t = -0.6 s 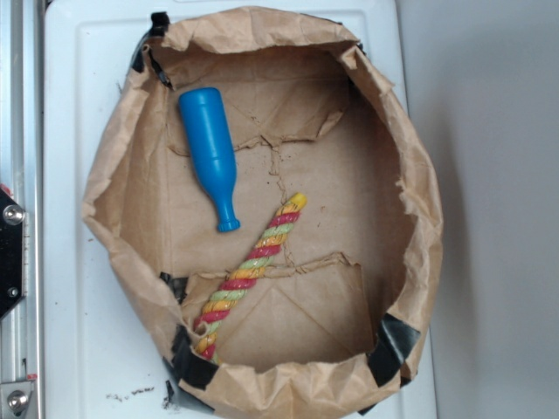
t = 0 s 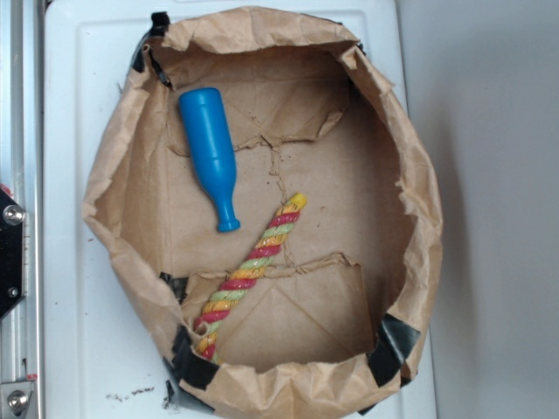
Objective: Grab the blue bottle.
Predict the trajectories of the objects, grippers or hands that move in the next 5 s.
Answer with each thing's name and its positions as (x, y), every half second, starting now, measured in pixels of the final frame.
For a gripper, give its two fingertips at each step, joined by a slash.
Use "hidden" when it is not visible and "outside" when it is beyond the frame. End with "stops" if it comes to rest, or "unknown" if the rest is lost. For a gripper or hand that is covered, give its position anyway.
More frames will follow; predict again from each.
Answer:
blue plastic bottle: (210, 154) (210, 154) (210, 154) (210, 154) (210, 154) (210, 154) (210, 154) (210, 154) (210, 154) (204, 156) (189, 161)
black robot gripper: outside outside (276, 201)/(321, 98) (248, 201)/(303, 105) (200, 203)/(272, 118) (170, 201)/(256, 127) (210, 189)/(302, 124) (244, 183)/(336, 131) (204, 184)/(297, 132) (164, 189)/(256, 137) (151, 193)/(237, 141)

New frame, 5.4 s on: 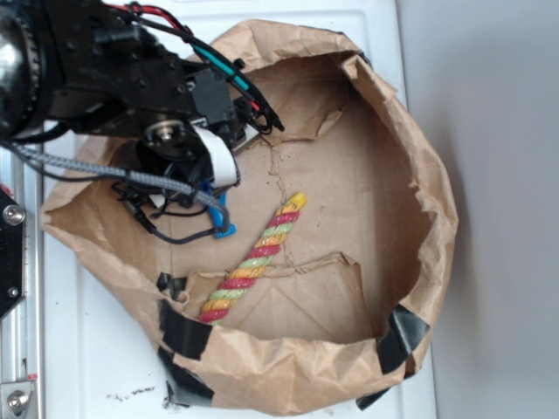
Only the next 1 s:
blue plastic bottle: (197, 160) (181, 171) (207, 155)
black robot gripper: (161, 195)/(242, 141) (148, 199)/(224, 145) (185, 197)/(243, 123)

